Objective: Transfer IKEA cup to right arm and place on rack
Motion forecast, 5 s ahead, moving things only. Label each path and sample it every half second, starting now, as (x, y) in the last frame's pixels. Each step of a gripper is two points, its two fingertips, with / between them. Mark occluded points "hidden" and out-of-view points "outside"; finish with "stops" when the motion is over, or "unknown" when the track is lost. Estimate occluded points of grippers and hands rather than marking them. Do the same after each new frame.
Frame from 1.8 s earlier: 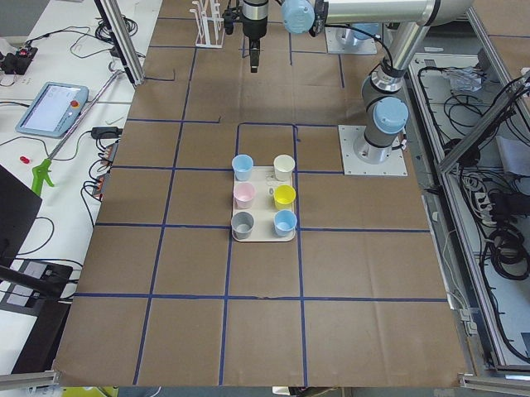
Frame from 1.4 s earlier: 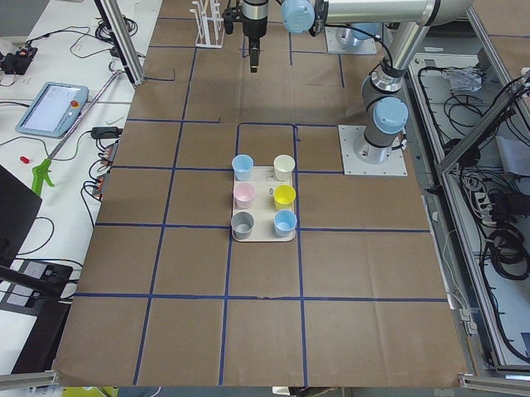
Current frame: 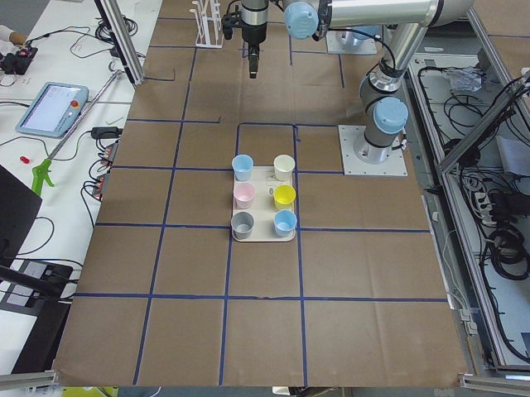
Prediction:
light blue cup: (243, 167) (243, 167) (243, 167) (243, 167) (243, 167) (243, 167) (243, 167) (238, 156) (233, 144) (229, 133) (213, 94)
robot's left gripper: (253, 78)/(253, 61) (253, 104)/(254, 85) (251, 127)/(252, 108) (252, 148)/(253, 130) (245, 164)/(246, 146) (242, 169)/(244, 151) (242, 169)/(243, 153) (241, 163)/(242, 160) (240, 154)/(240, 153) (230, 124)/(230, 124) (210, 88)/(211, 87)
robot's right gripper: outside outside outside outside (240, 5)/(239, 7) (230, 3)/(233, 11) (237, 2)/(243, 17) (249, 4)/(253, 21) (250, 1)/(254, 19) stops

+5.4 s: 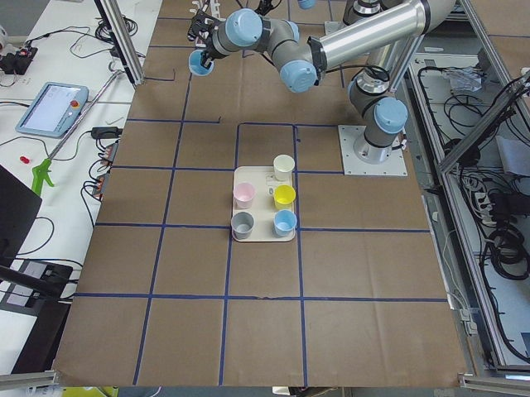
light blue cup: (200, 63) (211, 51) (222, 44) (233, 41) (244, 39) (247, 39) stops
robot's left gripper: (204, 55)/(205, 55) (214, 40)/(214, 39) (233, 38)/(234, 38) (250, 37)/(250, 37) (255, 35)/(255, 35) stops
robot's right gripper: outside/(252, 17) outside/(252, 16) outside/(255, 19) (247, 5)/(256, 25) (246, 15)/(256, 34) (244, 20)/(255, 37) (240, 29)/(253, 45) (238, 31)/(250, 48) stops

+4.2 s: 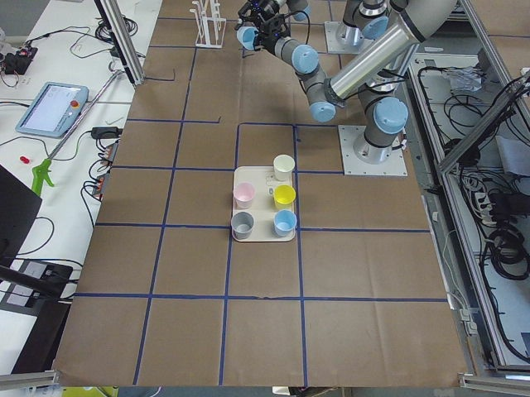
light blue cup: (248, 38) (248, 37) (248, 37) (248, 36) (241, 31) (238, 28) hidden hidden hidden hidden hidden
robot's left gripper: (256, 34)/(257, 33) (256, 33)/(257, 33) (254, 33)/(257, 31) (245, 40)/(262, 28) (234, 54)/(250, 39) (214, 72)/(225, 53) (213, 67)/(217, 48) (248, 68)/(245, 49) (263, 73)/(258, 55) (264, 75)/(260, 58) (274, 97)/(273, 79)
robot's right gripper: (237, 31)/(249, 47) (238, 34)/(248, 47) (238, 34)/(248, 46) (238, 34)/(248, 46) (235, 32)/(244, 45) (218, 12)/(226, 24) outside/(205, 2) outside outside outside (185, 3)/outside

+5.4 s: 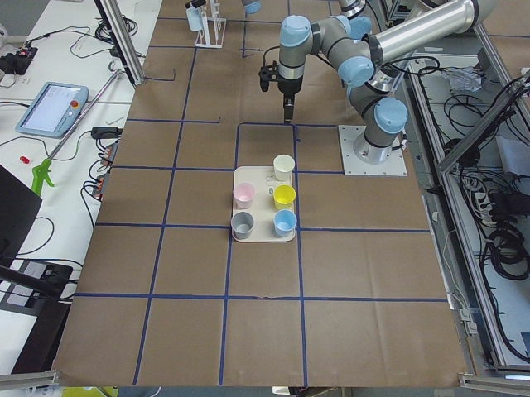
cream cup: (284, 167) (284, 167) (284, 167) (284, 167) (282, 165) (280, 162) (277, 160) (253, 133) (220, 95) (186, 58) (202, 48)
robot's left gripper: (287, 124)/(287, 106) (290, 142)/(290, 123) (283, 152)/(285, 134) (282, 163)/(283, 144) (284, 168)/(284, 151) (284, 164)/(284, 159) (279, 156)/(279, 156) (263, 132)/(263, 132) (220, 94)/(220, 94) (193, 50)/(193, 50) (202, 37)/(203, 37)
robot's right gripper: (187, 7)/outside (187, 4)/outside outside outside outside/(224, 1) (229, 7)/(236, 20) (234, 0)/(239, 19) outside/(243, 17) outside/(243, 16) outside/(243, 17) (237, 3)/(243, 22)

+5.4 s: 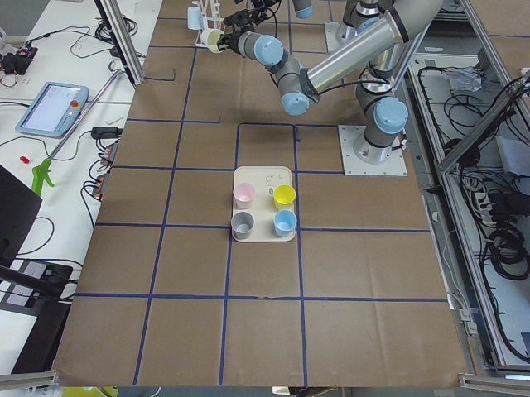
cream cup: (214, 41) (221, 41) (228, 42) (229, 41) (229, 41) (229, 41) (230, 41) (230, 41) (230, 41) (231, 41) (226, 35)
robot's left gripper: (223, 38)/(224, 37) (236, 42)/(236, 42) (237, 41)/(237, 40) (238, 39)/(238, 39) (238, 39)/(239, 39) (238, 39)/(239, 39) (238, 39)/(239, 39) (238, 39)/(239, 38) (238, 38)/(239, 38) (235, 39)/(241, 36) (227, 44)/(246, 34)
robot's right gripper: (236, 5)/(244, 25) (234, 13)/(244, 31) (232, 19)/(244, 36) (227, 22)/(240, 39) (224, 26)/(237, 43) (223, 29)/(236, 46) (221, 32)/(234, 48) (220, 33)/(233, 49) stops

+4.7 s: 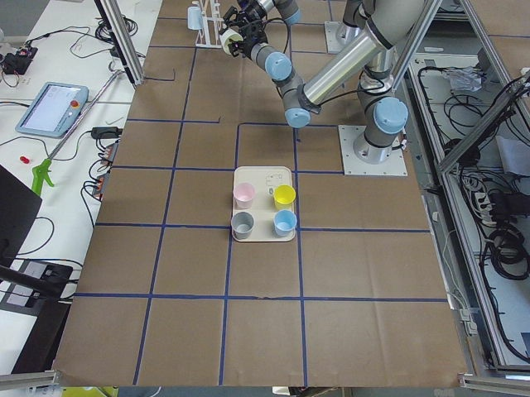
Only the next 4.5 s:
cream cup: (231, 41) (224, 32) (218, 24) (213, 17) hidden hidden hidden hidden hidden (198, 3)
robot's left gripper: (233, 40)/(243, 35) (224, 47)/(243, 36) (211, 62)/(230, 48) (189, 73)/(202, 56) (186, 72)/(193, 53) (227, 79)/(227, 60) (257, 77)/(256, 60) (257, 75)/(255, 58) (254, 74)/(253, 57) (252, 72)/(251, 56)
robot's right gripper: (222, 37)/(231, 49) (221, 36)/(231, 48) (212, 25)/(221, 36) (201, 6)/(207, 12) outside outside outside outside outside outside

